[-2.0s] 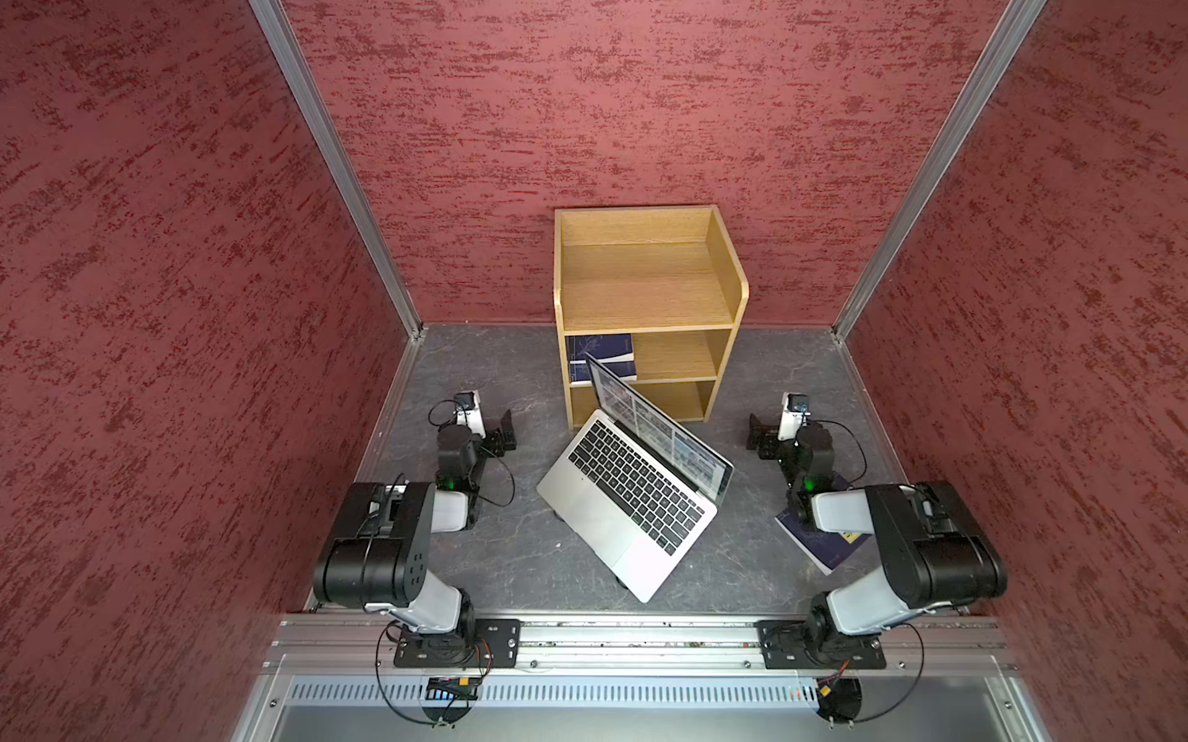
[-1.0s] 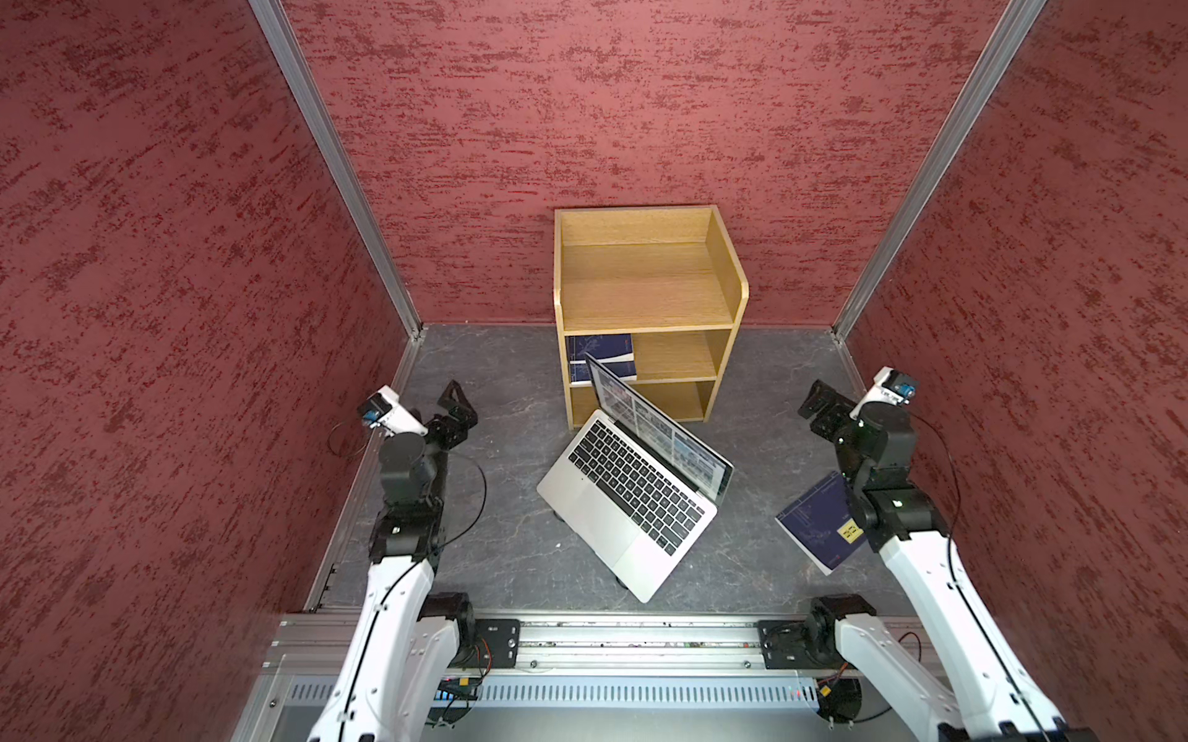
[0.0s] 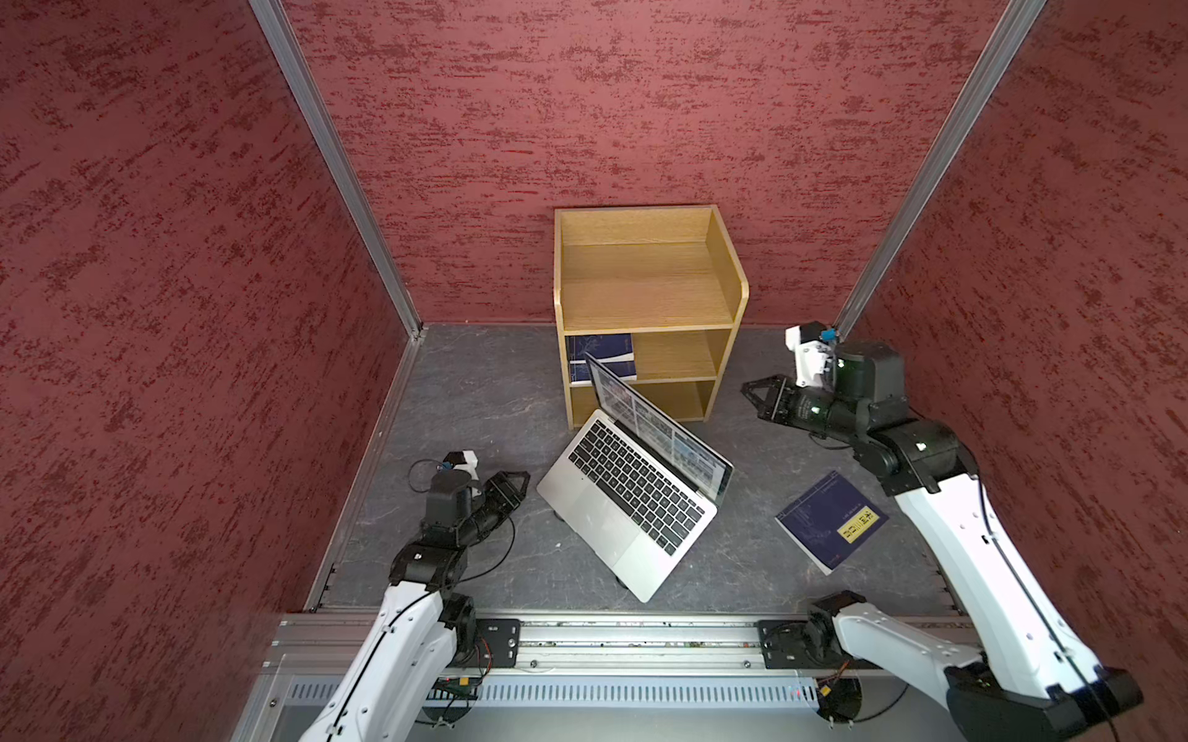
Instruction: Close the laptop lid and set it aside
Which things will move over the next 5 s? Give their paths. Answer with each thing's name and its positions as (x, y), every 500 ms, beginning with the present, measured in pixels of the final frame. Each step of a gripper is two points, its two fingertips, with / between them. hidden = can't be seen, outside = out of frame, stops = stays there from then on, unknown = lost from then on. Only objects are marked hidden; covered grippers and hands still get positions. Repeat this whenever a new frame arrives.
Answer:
robot's left gripper: (514, 491)/(529, 476) (528, 493)/(542, 479) (536, 498)/(551, 485) (538, 505)/(553, 492) (539, 505)/(556, 492) (532, 498)/(549, 483) (491, 505)/(506, 488) (497, 506)/(520, 484) (512, 508)/(538, 485) (512, 488)/(541, 464) (527, 481)/(557, 460)
robot's right gripper: (744, 387)/(744, 387) (695, 397)/(696, 397) (675, 413)/(676, 413) (661, 430)/(662, 429) (636, 455)/(637, 455) (621, 475)/(622, 475) (609, 491)/(610, 490) (613, 505)/(614, 505) (623, 510)/(623, 509) (659, 506)/(684, 495) (700, 529)/(729, 527)

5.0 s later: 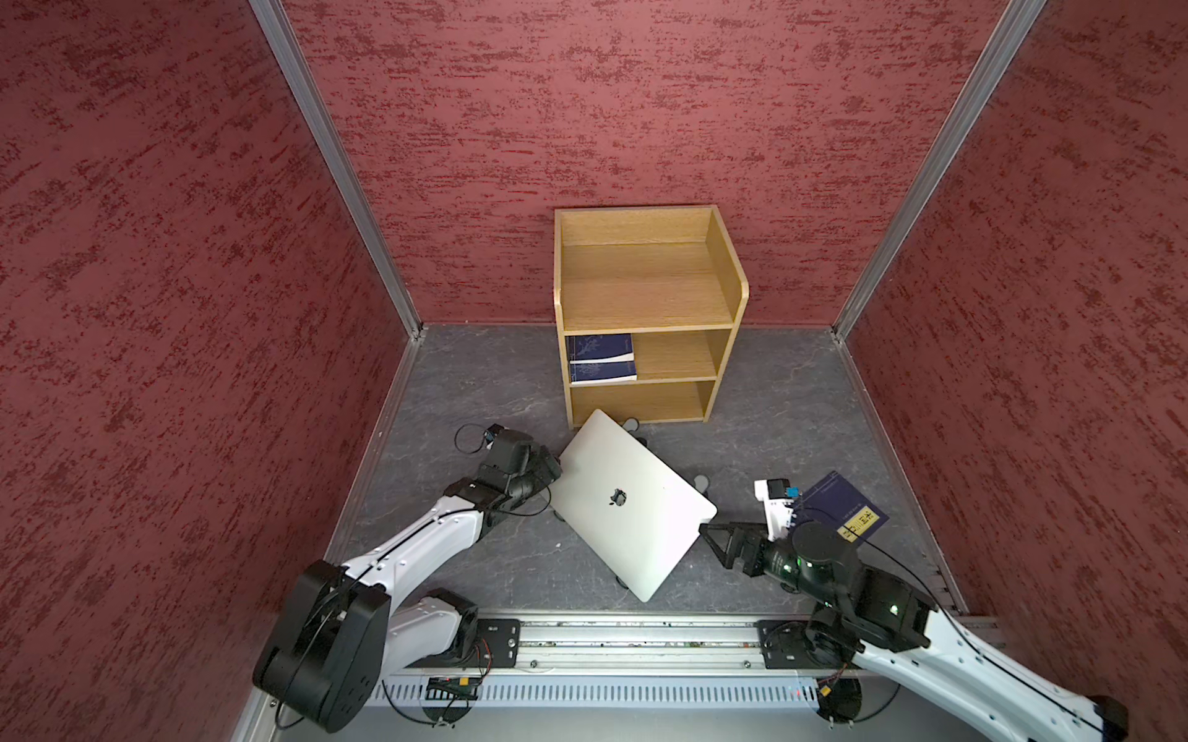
robot's right gripper: (700, 529)/(729, 527) (682, 540)/(700, 542) (684, 532)/(693, 534) (685, 530)/(690, 531) (682, 528)/(685, 528) (677, 520)/(681, 520) (676, 519)/(680, 519) (672, 513)/(675, 513) stops

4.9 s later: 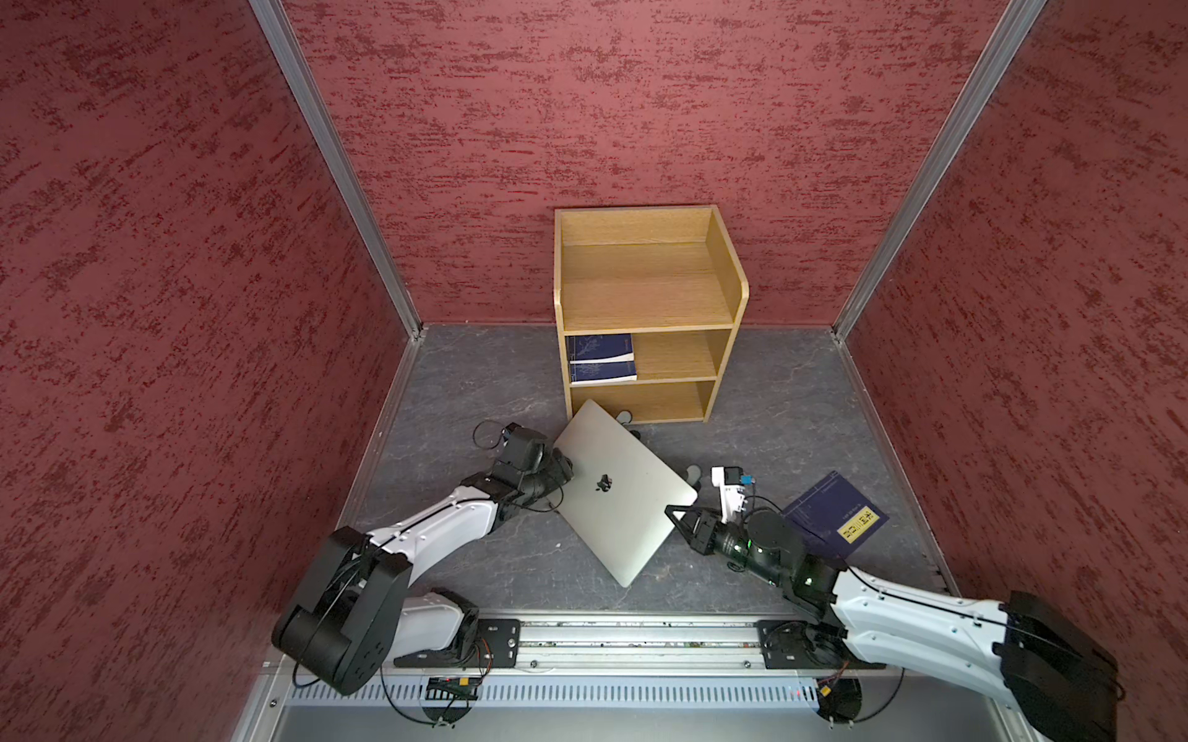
robot's left gripper: (543, 480)/(570, 464) (527, 475)/(560, 454) (511, 473)/(542, 447) (537, 526)/(548, 487) (568, 539)/(582, 504) (588, 530)/(599, 498) (601, 528)/(610, 501) (608, 520)/(614, 501) stops
robot's right gripper: (667, 508)/(670, 509) (670, 504)/(674, 505) (680, 498)/(683, 500) (681, 498)/(684, 499) (682, 497)/(685, 498) (683, 497)/(685, 498) (683, 496)/(686, 498) (687, 493)/(690, 495) (689, 486)/(691, 487) stops

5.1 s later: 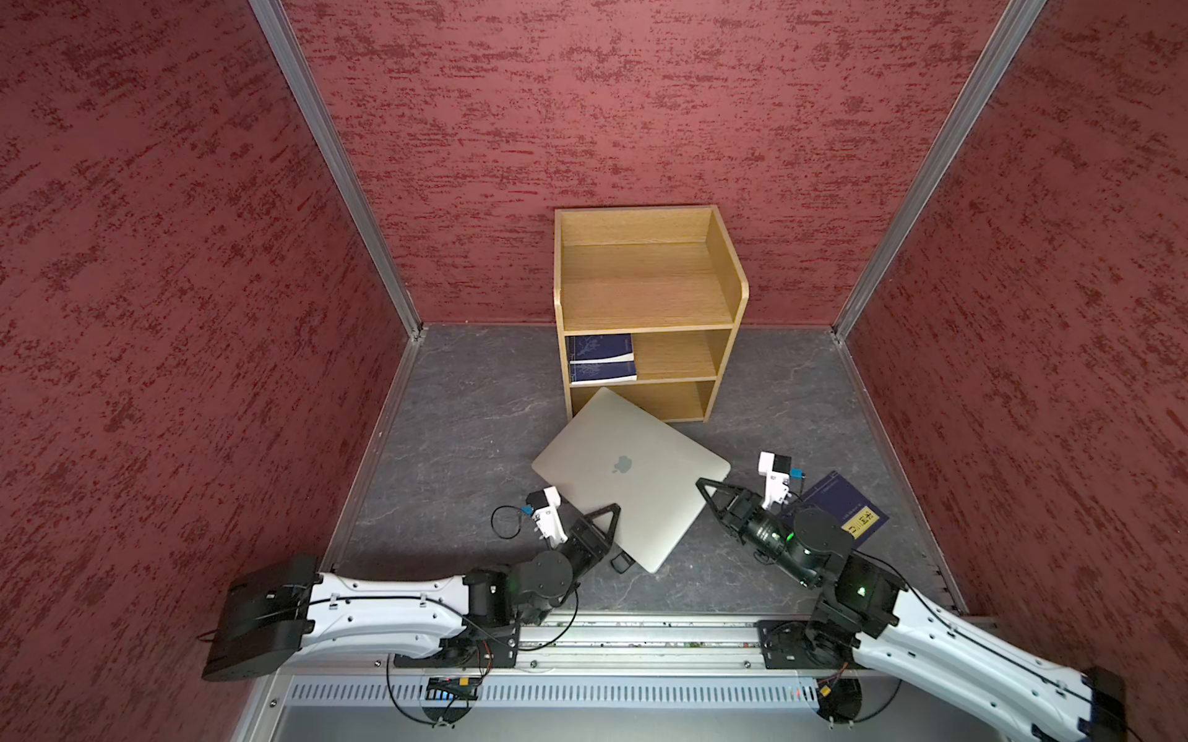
silver laptop: (631, 475) (639, 466) (655, 445) (674, 419) (685, 390) (685, 364) (669, 345) (661, 338) (655, 326) (644, 313) (628, 298)
robot's left gripper: (610, 517)/(619, 509) (616, 514)/(623, 508) (645, 498)/(657, 499) (657, 466)/(668, 466) (654, 428)/(664, 426) (647, 387)/(656, 382) (629, 365)/(640, 356) (619, 355)/(639, 338) (606, 356)/(632, 335) (580, 367)/(608, 346) (539, 381)/(570, 359)
robot's right gripper: (697, 484)/(698, 486) (705, 482)/(706, 485) (739, 472)/(737, 473) (756, 461)/(755, 462) (750, 438)/(750, 440) (739, 409)/(739, 412) (718, 385)/(718, 390) (711, 380)/(710, 385) (711, 368)/(710, 374) (690, 351)/(689, 356) (668, 337)/(667, 342)

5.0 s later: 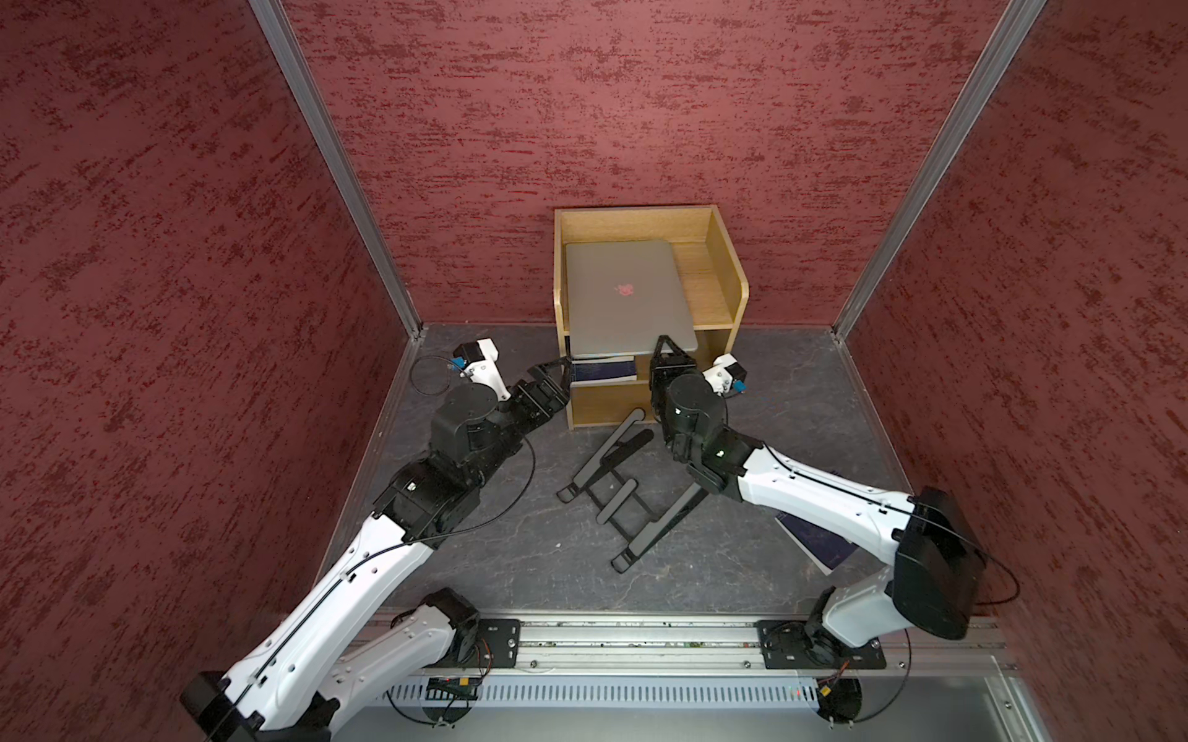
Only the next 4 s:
robot's left gripper: (536, 383)/(567, 361) (523, 391)/(555, 367) (515, 393)/(552, 369) (485, 384)/(534, 369) (435, 404)/(483, 383) (424, 439)/(468, 420) (447, 423)/(490, 413) (458, 414)/(502, 409) (458, 414)/(501, 408)
robot's right gripper: (667, 337)/(666, 342) (658, 331)/(657, 342) (665, 331)/(671, 364) (722, 368)/(754, 383) (799, 391)/(855, 409) (784, 412)/(831, 424) (767, 410)/(812, 417) stops

